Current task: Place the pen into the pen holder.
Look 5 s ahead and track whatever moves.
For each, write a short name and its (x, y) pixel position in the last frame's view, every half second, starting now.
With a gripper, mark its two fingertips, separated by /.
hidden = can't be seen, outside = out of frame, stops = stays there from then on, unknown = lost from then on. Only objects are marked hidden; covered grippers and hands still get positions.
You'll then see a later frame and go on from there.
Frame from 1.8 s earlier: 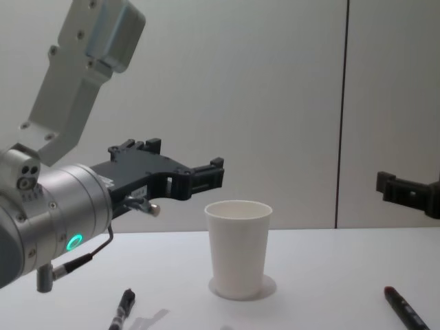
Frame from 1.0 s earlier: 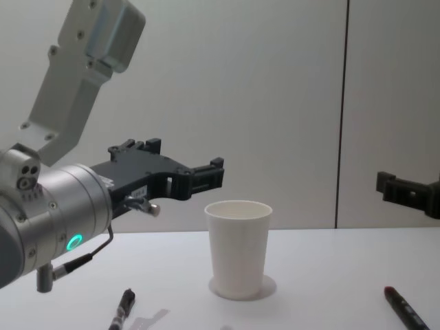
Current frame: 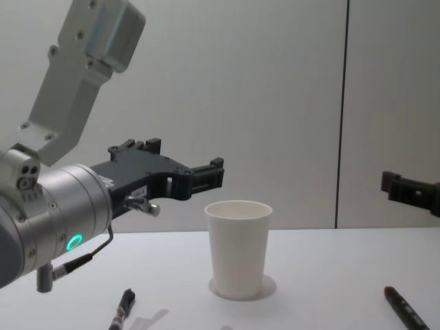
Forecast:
right gripper: (385, 181)/(439, 177) (405, 182)/(439, 181) (407, 192)/(439, 192) (397, 219)/(439, 217) (387, 237)/(435, 235) (378, 255)/(431, 252) (368, 272)/(426, 270) (371, 279)/(428, 277) (368, 286)/(424, 283) (370, 289)/(419, 286) (377, 291)/(407, 287)

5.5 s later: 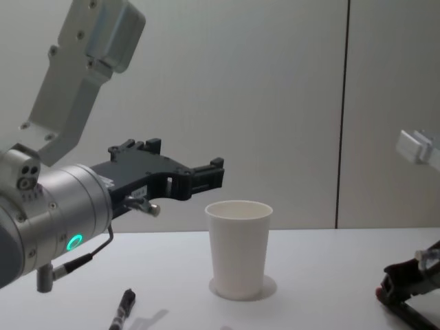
black marker with red ends: (407, 314) (407, 313) (404, 292) (398, 256) (392, 215) (384, 178) (368, 146) (325, 134) (290, 124) (270, 118) (254, 151)
right gripper: (384, 294)/(393, 289) (380, 290)/(390, 285) (371, 262)/(380, 258) (363, 219)/(373, 215) (361, 178)/(372, 174) (358, 140)/(371, 134) (346, 107)/(362, 100) (309, 96)/(324, 88) (280, 87)/(295, 79) (263, 80)/(278, 74) (248, 75)/(266, 70)

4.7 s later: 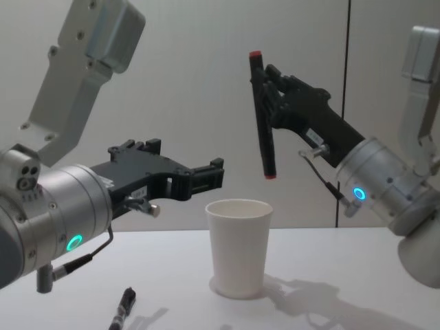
black marker with red ends: (263, 115) (248, 175) (239, 211) (234, 230) stops
right gripper: (256, 77)/(272, 71) (243, 74)/(262, 70) (234, 77)/(263, 72) (228, 84)/(273, 76) (243, 102)/(286, 95) (267, 104)/(310, 98) (292, 107)/(336, 101) (318, 113)/(363, 107) (350, 127)/(390, 122) (382, 141)/(418, 137) (408, 153)/(439, 150)

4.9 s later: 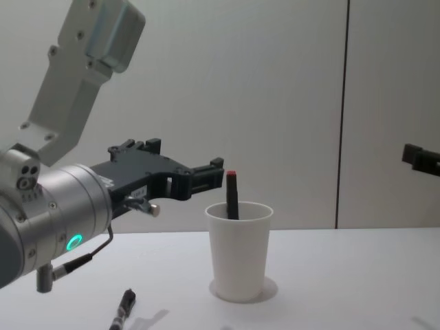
left gripper: (155, 144)/(219, 164) (156, 148)/(219, 168) (143, 164)/(206, 183) (130, 180)/(193, 198) (117, 197)/(180, 213) (107, 214)/(170, 230) (100, 229)/(165, 243) (98, 252)/(163, 265) (96, 272)/(162, 284) (89, 281)/(154, 289) (87, 294)/(153, 300)

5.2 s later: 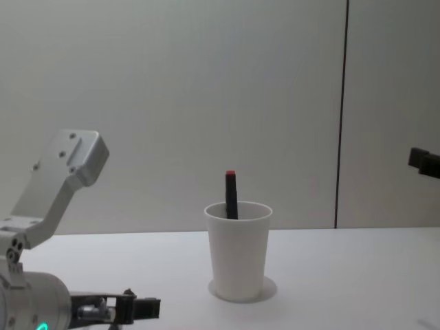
black and clear ballpoint pen: (121, 315) (121, 315) (121, 315) (122, 315) (125, 316) (117, 282) (109, 248) (119, 192) (138, 135) (173, 95) (210, 63)
left gripper: (87, 299)/(152, 305) (85, 312)/(149, 319) (91, 316)/(138, 321) (107, 321)/(122, 324) (109, 325)/(121, 328) (100, 293)/(113, 296) (90, 260)/(104, 264) (97, 205)/(112, 210) (113, 149)/(128, 154) (145, 112)/(160, 118) (178, 83)/(194, 90)

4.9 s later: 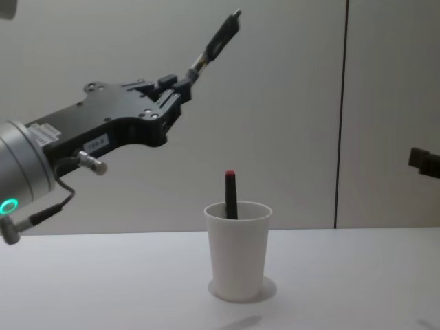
black and clear ballpoint pen: (201, 63) (245, 65) (288, 68) (332, 87) (371, 113) (387, 112) (393, 110) (395, 109) stops
left gripper: (170, 82)/(186, 89) (209, 86)/(225, 94) (248, 90)/(264, 99) (289, 107)/(305, 117) (326, 128)/(340, 140) (343, 126)/(357, 138) (349, 124)/(363, 135) (351, 123)/(365, 134) stops
right gripper: (413, 157)/(439, 153) (413, 157)/(439, 153) (413, 157)/(439, 153) (413, 157)/(439, 153) (413, 157)/(439, 153) (413, 157)/(439, 153) (414, 156)/(439, 152) (422, 152)/(439, 148) (430, 148)/(439, 144) (439, 143)/(439, 140) outside

